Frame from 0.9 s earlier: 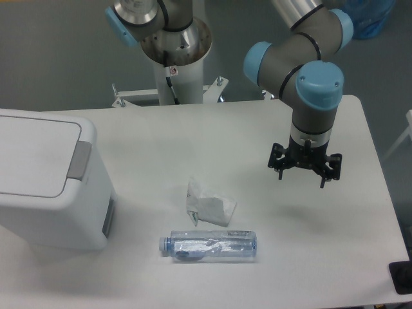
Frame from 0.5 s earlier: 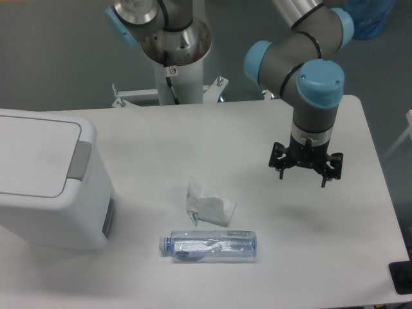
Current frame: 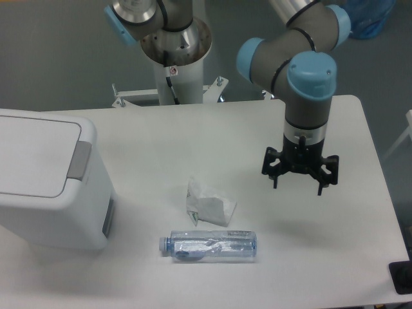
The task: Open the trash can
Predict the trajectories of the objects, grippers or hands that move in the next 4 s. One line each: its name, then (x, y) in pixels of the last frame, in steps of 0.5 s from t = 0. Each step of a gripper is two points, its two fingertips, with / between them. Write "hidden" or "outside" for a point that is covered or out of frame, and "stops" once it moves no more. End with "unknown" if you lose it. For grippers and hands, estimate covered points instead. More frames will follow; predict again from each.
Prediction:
white trash can lid: (33, 155) (33, 155) (33, 155) (33, 155) (33, 155) (17, 136) hidden hidden hidden
gripper: (320, 192)/(279, 185) (268, 188)/(223, 187) (180, 173)/(130, 171) (140, 171)/(91, 164) (135, 168)/(86, 162) (132, 171)/(84, 165) (131, 171)/(82, 164) (231, 183)/(185, 185) (311, 191)/(269, 191)

